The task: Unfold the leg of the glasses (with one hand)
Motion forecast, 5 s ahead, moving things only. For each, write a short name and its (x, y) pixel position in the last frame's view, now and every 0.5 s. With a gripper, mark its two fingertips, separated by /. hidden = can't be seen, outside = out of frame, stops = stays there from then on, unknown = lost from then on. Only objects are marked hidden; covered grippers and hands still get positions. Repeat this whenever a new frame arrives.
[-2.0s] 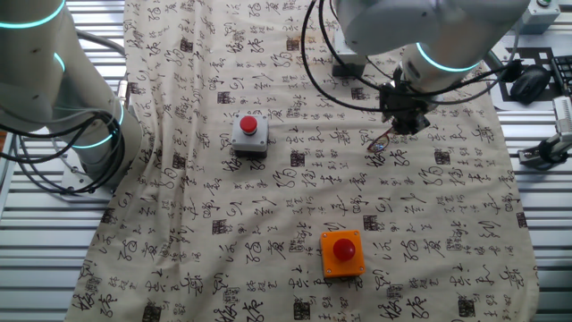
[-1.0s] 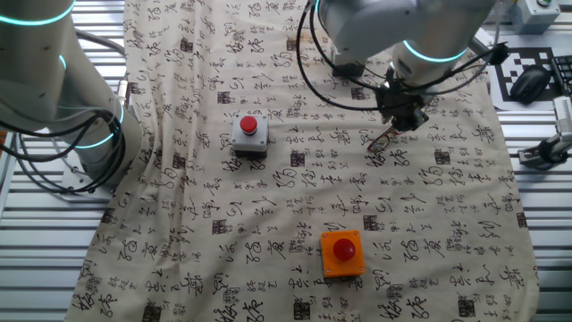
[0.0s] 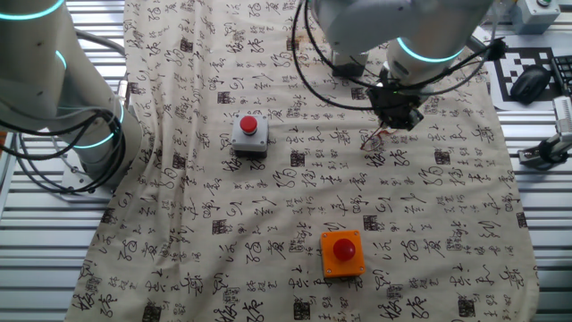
red-framed glasses: (380, 131) (372, 135) (371, 137) (373, 136) (374, 139) stops
gripper: (381, 126)/(381, 127) (372, 128)/(373, 129) (372, 128)/(372, 128) (376, 125)/(376, 126) (376, 126)/(377, 127) (373, 125)/(381, 130) (377, 124)/(384, 129) (375, 128)/(383, 134) (373, 133)/(381, 138) (377, 138)/(377, 138) (383, 134)/(383, 134)

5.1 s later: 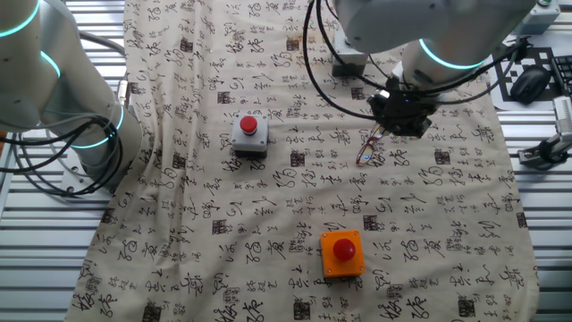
red-framed glasses: (374, 142) (375, 141) (380, 139) stops
gripper: (384, 134)/(384, 134) (391, 126)/(391, 126) (394, 120)/(394, 120) (394, 116)/(394, 116) (391, 120)/(391, 120) (381, 128)/(384, 130) (377, 121)/(390, 131) stops

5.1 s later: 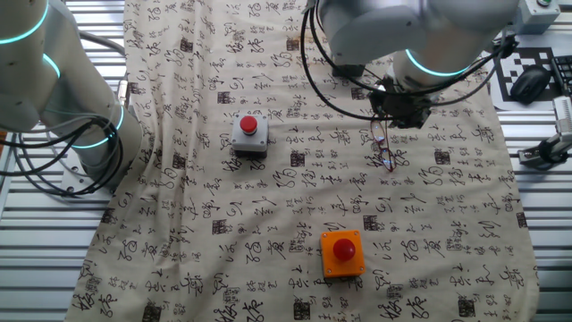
gripper: (382, 122)/(390, 126) (386, 126)/(387, 127) (385, 125)/(386, 126) (384, 126)/(385, 127) (385, 126)/(385, 127) (379, 124)/(388, 130) (372, 125)/(388, 135) (368, 120)/(384, 130) (369, 116)/(372, 118) (375, 108)/(375, 108) (380, 94)/(380, 94)

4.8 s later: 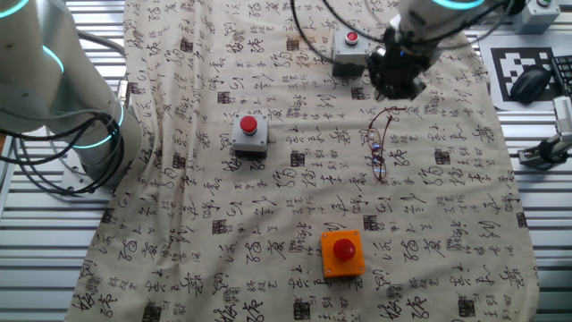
gripper: (379, 97)/(379, 97) (380, 93)/(380, 93) (384, 91)/(384, 91) (390, 97)/(390, 97) (391, 99)/(391, 99) (389, 101)/(389, 101) (385, 110)/(385, 110) (387, 115)/(387, 115) (387, 120)/(387, 120) stops

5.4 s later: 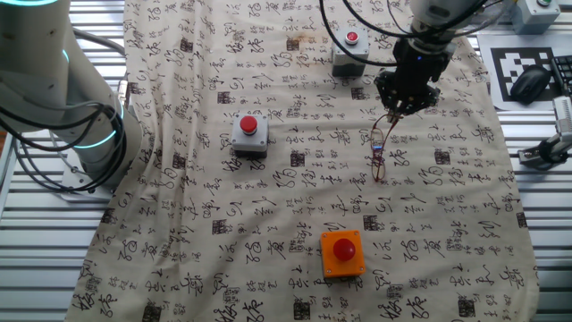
gripper: (391, 122)/(391, 122) (391, 123)/(391, 123) (391, 124)/(391, 124) (390, 128)/(390, 128) (389, 130)/(389, 130) (390, 122)/(390, 122) (396, 115)/(396, 115) (391, 126)/(391, 126) (385, 143)/(385, 143) (389, 149)/(389, 149) (397, 139)/(397, 139)

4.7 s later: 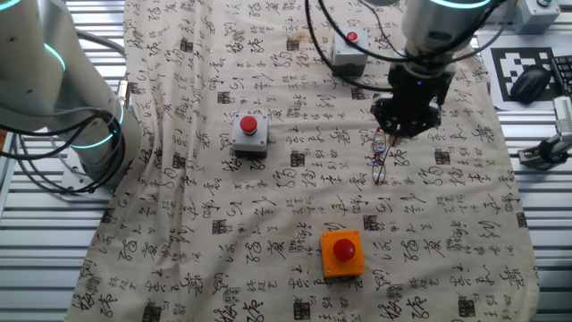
gripper: (394, 144)/(394, 144) (401, 134)/(401, 134) (399, 137)/(399, 137) (396, 147)/(396, 147) (401, 149)/(401, 149) (401, 143)/(401, 143) (403, 135)/(403, 135) (404, 125)/(404, 125) (405, 123)/(405, 123) (400, 129)/(400, 129) (399, 136)/(399, 136)

